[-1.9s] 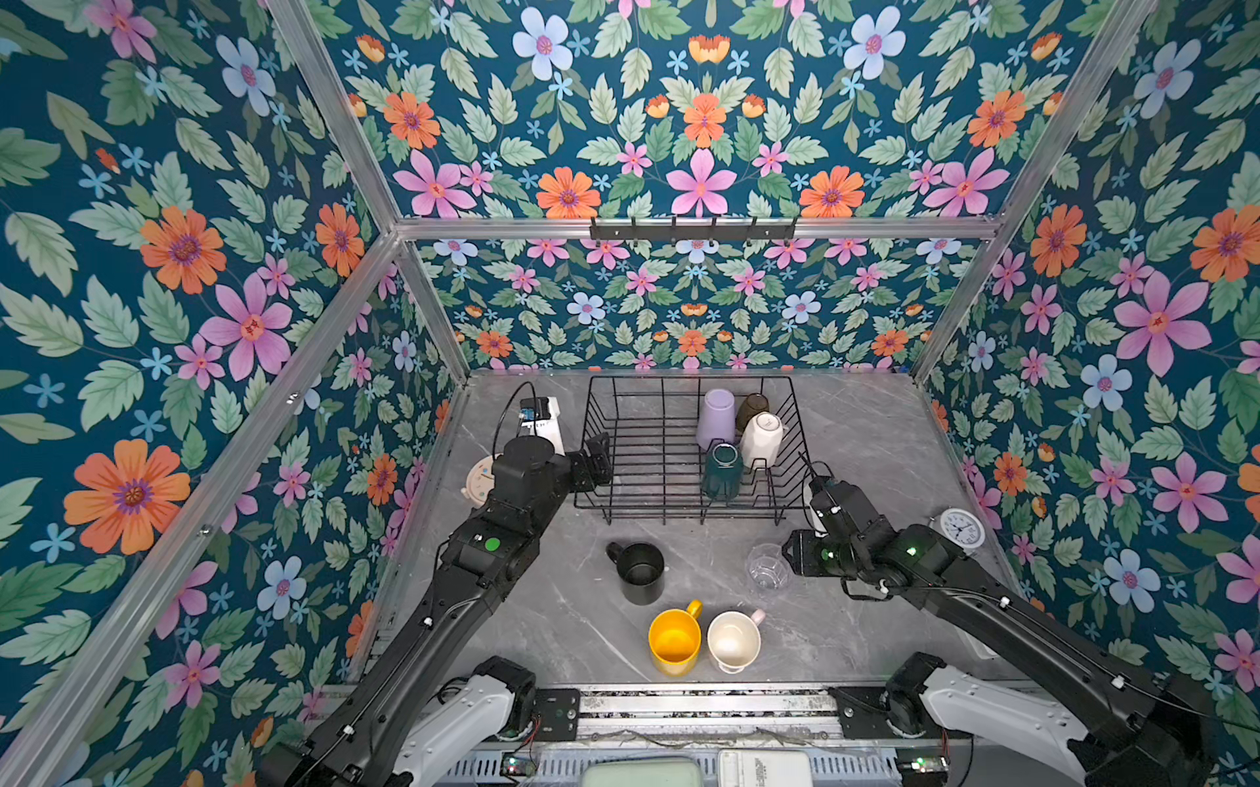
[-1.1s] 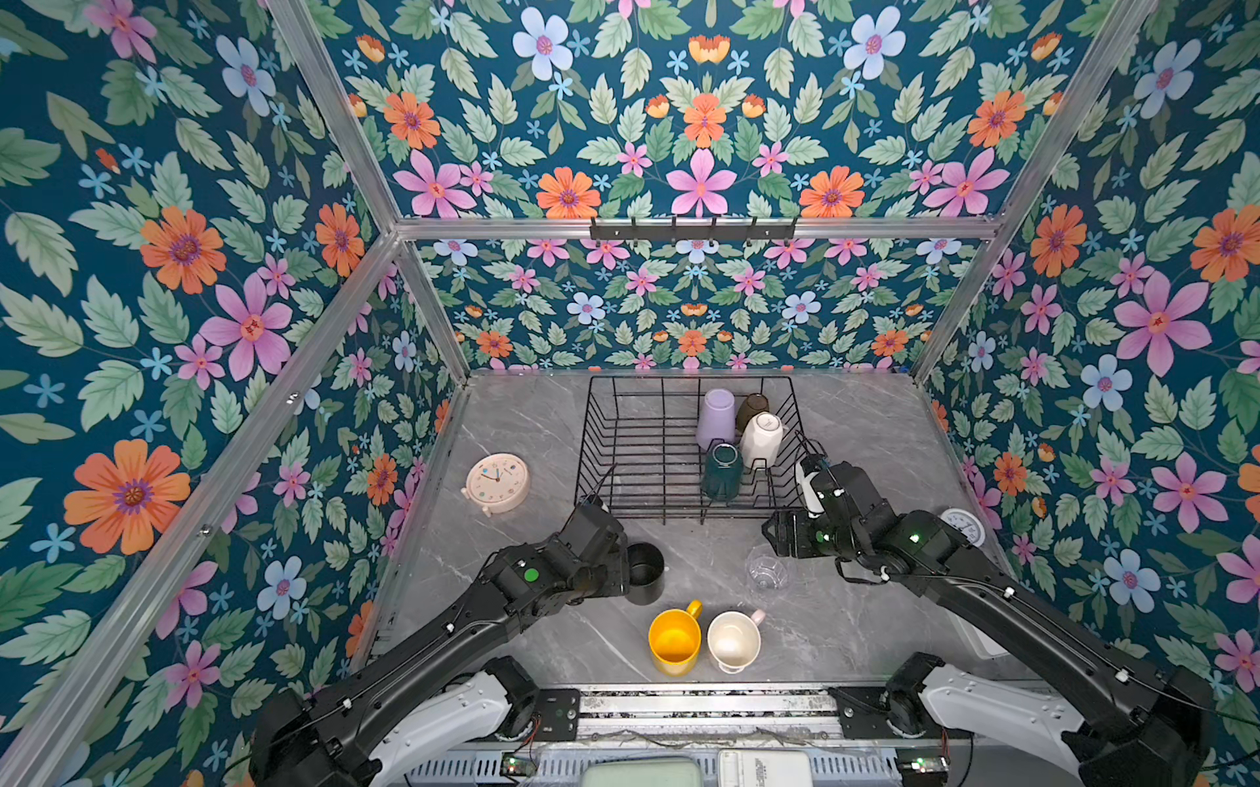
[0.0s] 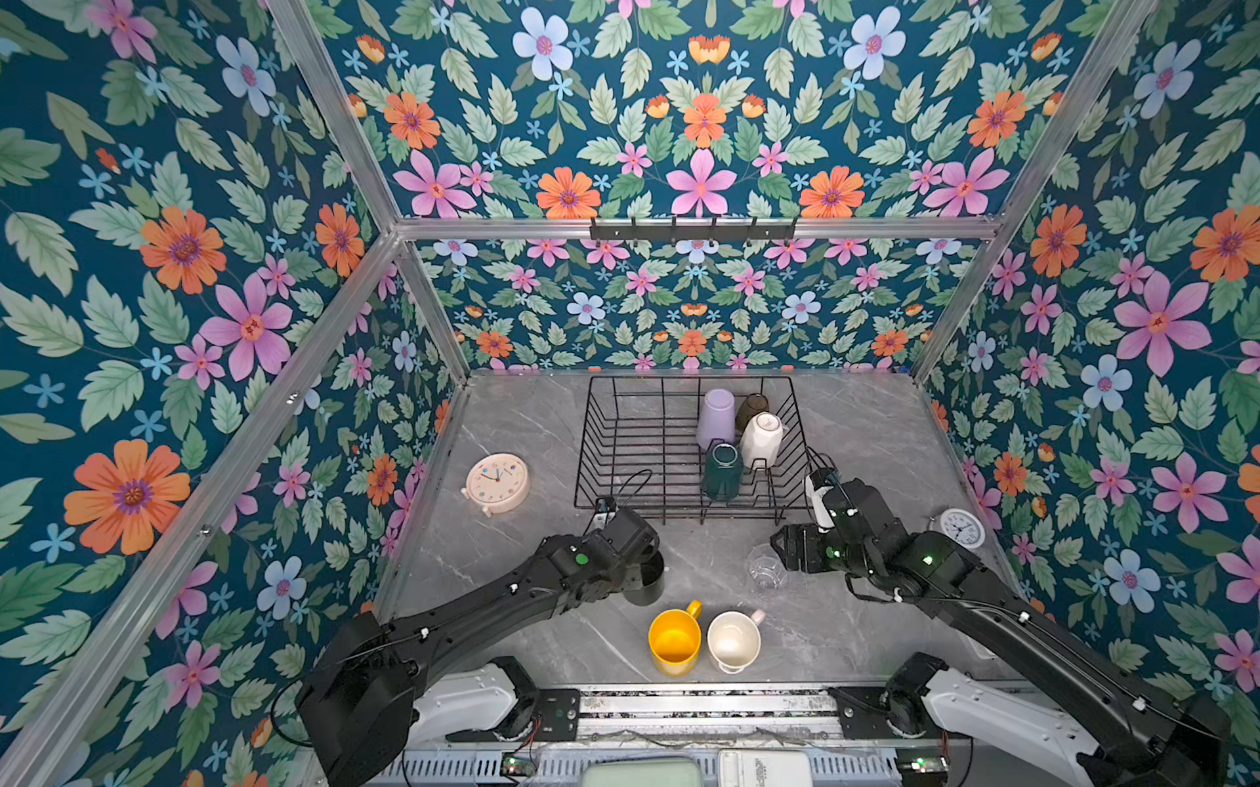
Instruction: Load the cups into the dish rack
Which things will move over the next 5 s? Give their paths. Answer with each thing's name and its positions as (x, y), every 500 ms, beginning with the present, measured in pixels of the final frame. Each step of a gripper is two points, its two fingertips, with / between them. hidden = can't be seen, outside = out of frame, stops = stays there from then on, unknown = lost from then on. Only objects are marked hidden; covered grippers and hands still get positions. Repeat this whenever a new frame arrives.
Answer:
black mug: (638, 571) (631, 569) (608, 537) (670, 521) (703, 512) (717, 511) stops
robot's left gripper: (614, 571)/(629, 569) (613, 570)/(615, 570) (579, 544)/(582, 543) (647, 513)/(650, 515) (686, 487)/(688, 489) (697, 491)/(698, 494) stops
robot's right gripper: (772, 542)/(813, 539) (770, 543)/(809, 539) (757, 534)/(793, 529) (760, 511)/(781, 512) (757, 513)/(766, 512) (757, 502)/(760, 499) (752, 500)/(752, 500) (737, 509)/(737, 507) (728, 507)/(727, 504) stops

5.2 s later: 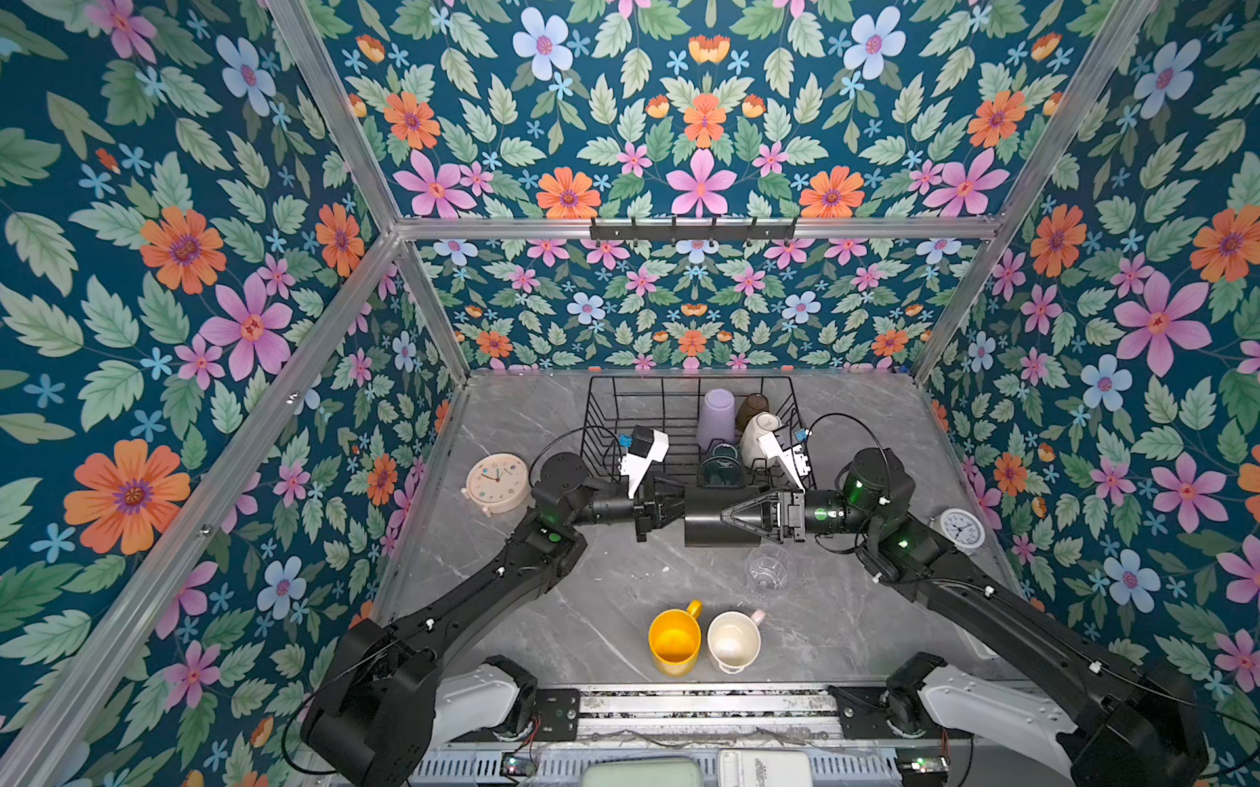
black mug: (722, 512) (725, 507) (727, 498) (739, 492) (783, 493) (805, 490) (794, 480) (782, 470) (773, 466) (766, 471) (762, 474)
robot's left gripper: (707, 491)/(707, 494) (704, 486)/(705, 488) (699, 468)/(702, 481) (691, 453)/(702, 490) (659, 435)/(687, 466) (566, 432)/(618, 433) (530, 443)/(588, 440) (522, 446)/(580, 442) stops
robot's right gripper: (722, 514)/(720, 509) (725, 501)/(726, 498) (725, 492)/(728, 492) (737, 485)/(741, 487) (784, 476)/(801, 485) (805, 479)/(841, 493) (795, 460)/(834, 474) (780, 452)/(820, 464) (762, 459)/(801, 469) (751, 470)/(789, 479) (751, 468)/(789, 477)

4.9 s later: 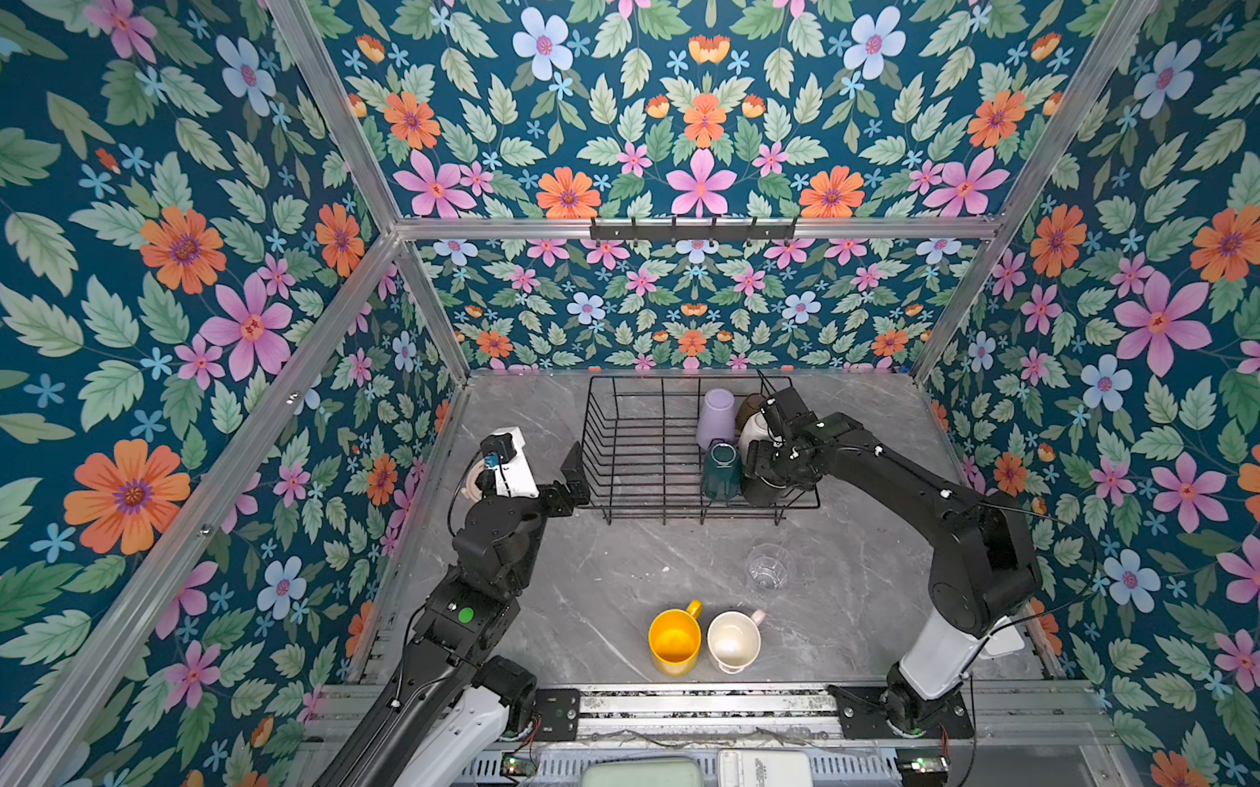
yellow mug: (675, 639) (675, 639) (675, 639) (675, 639) (675, 639) (675, 639) (675, 639) (675, 639) (674, 636) (671, 606) (667, 537)
robot's left gripper: (520, 450)/(578, 445) (518, 451)/(576, 446) (518, 452)/(576, 446) (518, 455)/(576, 449) (581, 508)/(624, 514) (632, 577)/(669, 594) (639, 607)/(674, 628) (648, 610)/(673, 625) (660, 614)/(664, 616) (647, 593)/(650, 594) (637, 528)/(639, 529)
robot's right gripper: (751, 469)/(789, 478) (750, 469)/(788, 478) (744, 474)/(785, 483) (749, 451)/(793, 460) (771, 455)/(819, 464) (781, 473)/(828, 481) (787, 484)/(834, 492) (791, 489)/(838, 497) (790, 495)/(837, 502) (786, 489)/(832, 497) (766, 482)/(800, 486)

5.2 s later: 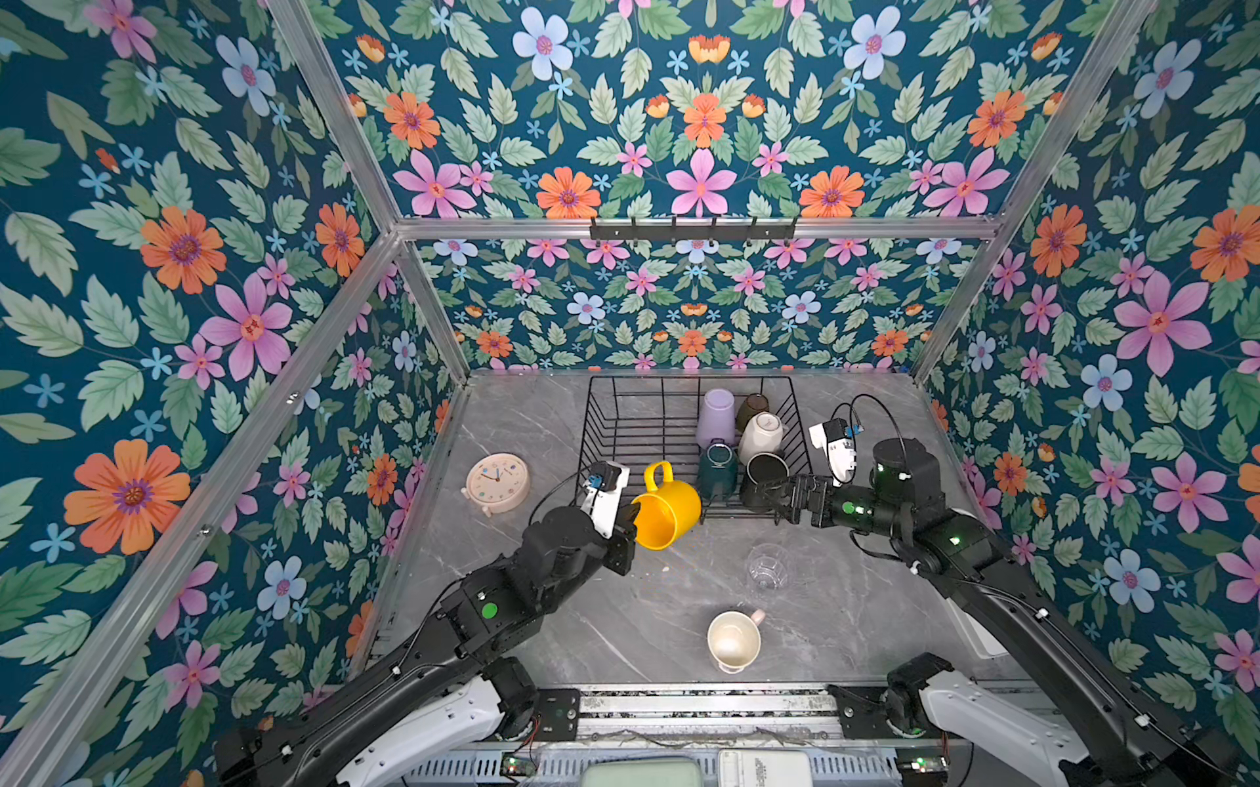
yellow mug: (665, 510) (688, 504) (701, 496) (704, 496) (705, 498) (703, 498) (705, 491) (715, 482) (728, 478) (718, 462) (680, 433)
robot's left gripper: (637, 505)/(639, 506) (661, 496)/(663, 497) (673, 485)/(674, 487) (678, 483)/(679, 484) (680, 485)/(681, 486) (679, 486)/(680, 487) (677, 485)/(677, 486) (665, 464)/(673, 486) (592, 445)/(627, 460) (506, 474)/(557, 463) (483, 497)/(537, 479)
robot's right gripper: (757, 488)/(784, 489) (751, 494)/(765, 490) (740, 498)/(747, 489) (724, 496)/(729, 487) (704, 503)/(706, 492) (695, 505)/(694, 494) (695, 502)/(696, 492) (703, 485)/(714, 481) (720, 482)/(739, 478) (713, 465)/(743, 463) (664, 430)/(701, 423)

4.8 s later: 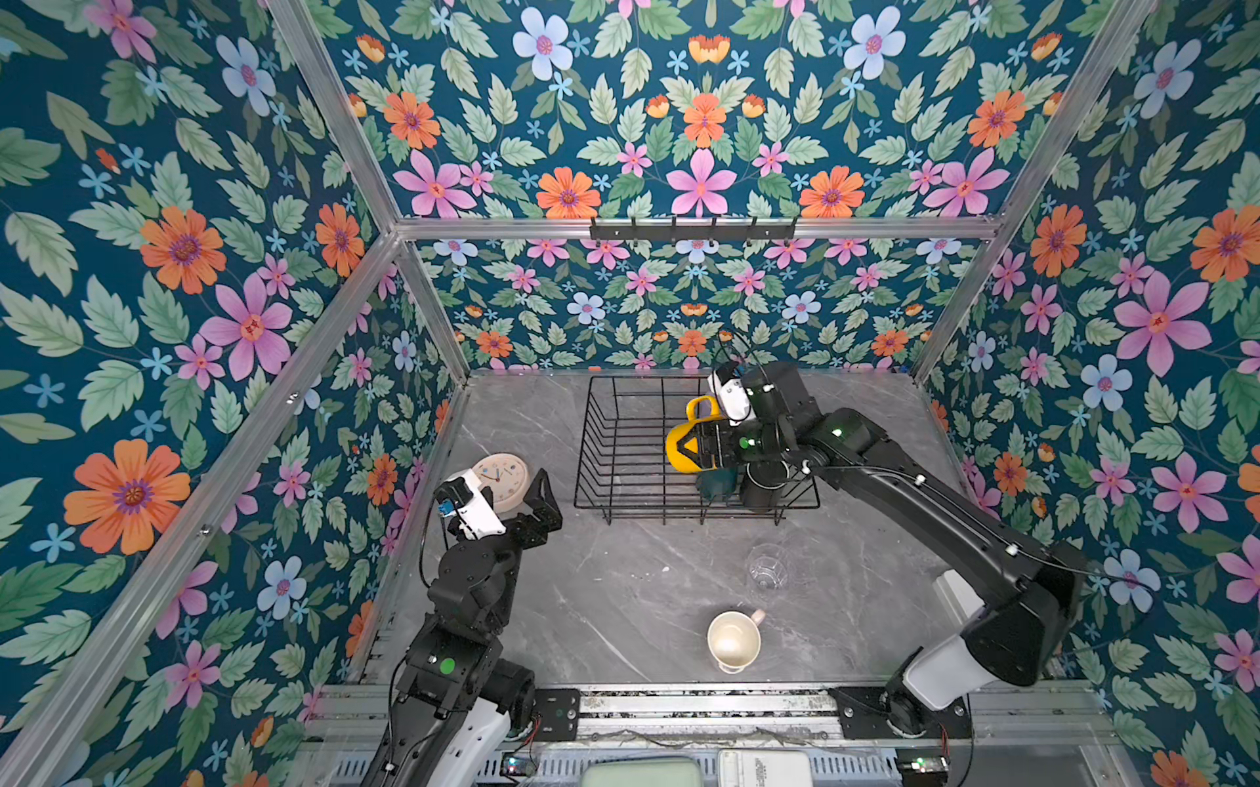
yellow mug: (693, 441) (659, 421) (664, 436) stops
robot's left gripper: (492, 488)/(545, 472) (472, 509)/(525, 488) (464, 518)/(517, 493) (464, 519)/(516, 494) (463, 520)/(515, 495) (466, 517)/(519, 493) (526, 502)/(574, 493) (602, 511)/(637, 519) (674, 556)/(706, 582) (707, 590)/(735, 623) (712, 604)/(733, 631)
robot's right gripper: (683, 443)/(719, 439) (648, 423)/(683, 413) (653, 442)/(685, 429) (652, 445)/(683, 430) (646, 439)/(681, 422) (658, 412)/(698, 397) (739, 480)/(783, 472) (787, 510)/(829, 518) (788, 510)/(829, 519) (796, 515)/(837, 524) (806, 527)/(847, 537)

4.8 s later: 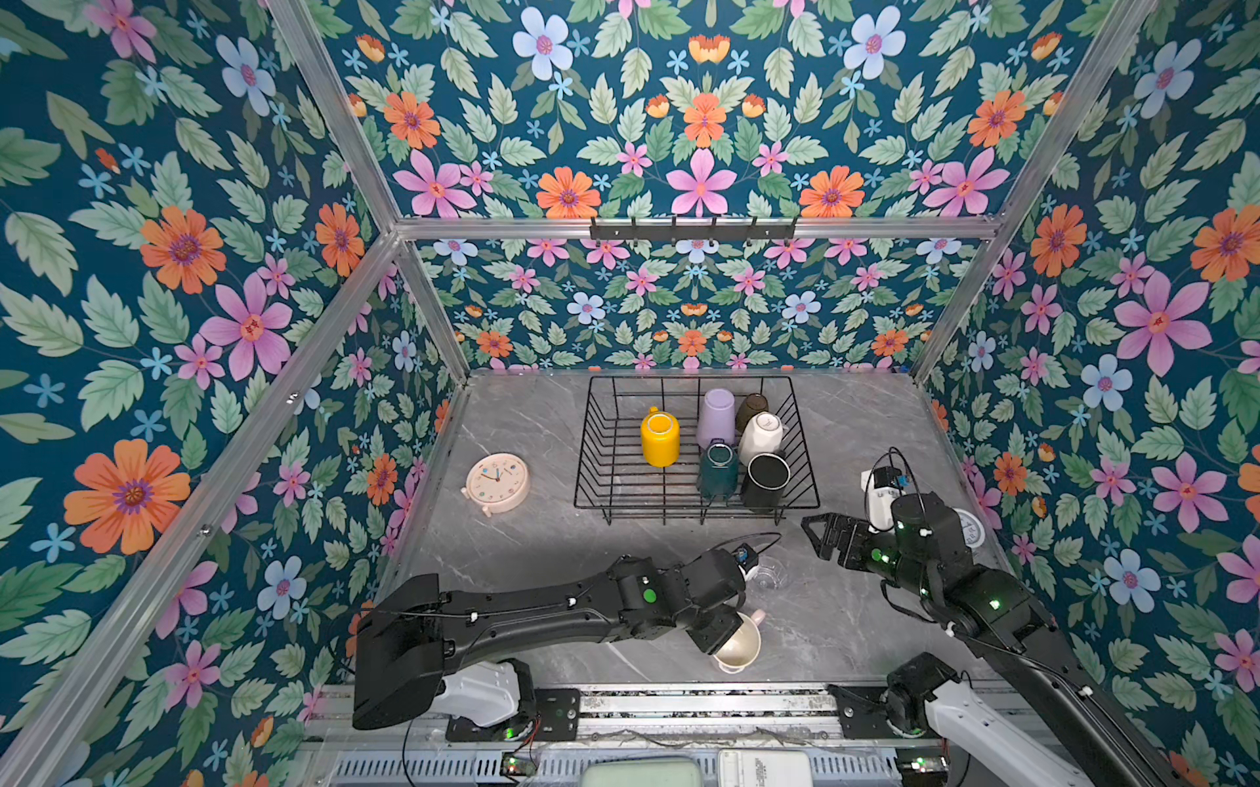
pale pink mug: (734, 641) (732, 640) (717, 620) (673, 552) (676, 528) (686, 519) (687, 519) (686, 519) (683, 518) stops
robot's left gripper: (712, 599)/(736, 628) (716, 617)/(726, 630) (706, 618)/(708, 620) (646, 537)/(649, 539) (653, 518)/(655, 520) (660, 508)/(661, 510) stops
robot's right gripper: (803, 523)/(844, 531) (808, 532)/(849, 541) (808, 532)/(848, 541) (789, 518)/(823, 522) (758, 508)/(776, 503) (743, 503)/(752, 493) (708, 506)/(713, 492) (674, 520)/(675, 502) (674, 529)/(673, 509) stops

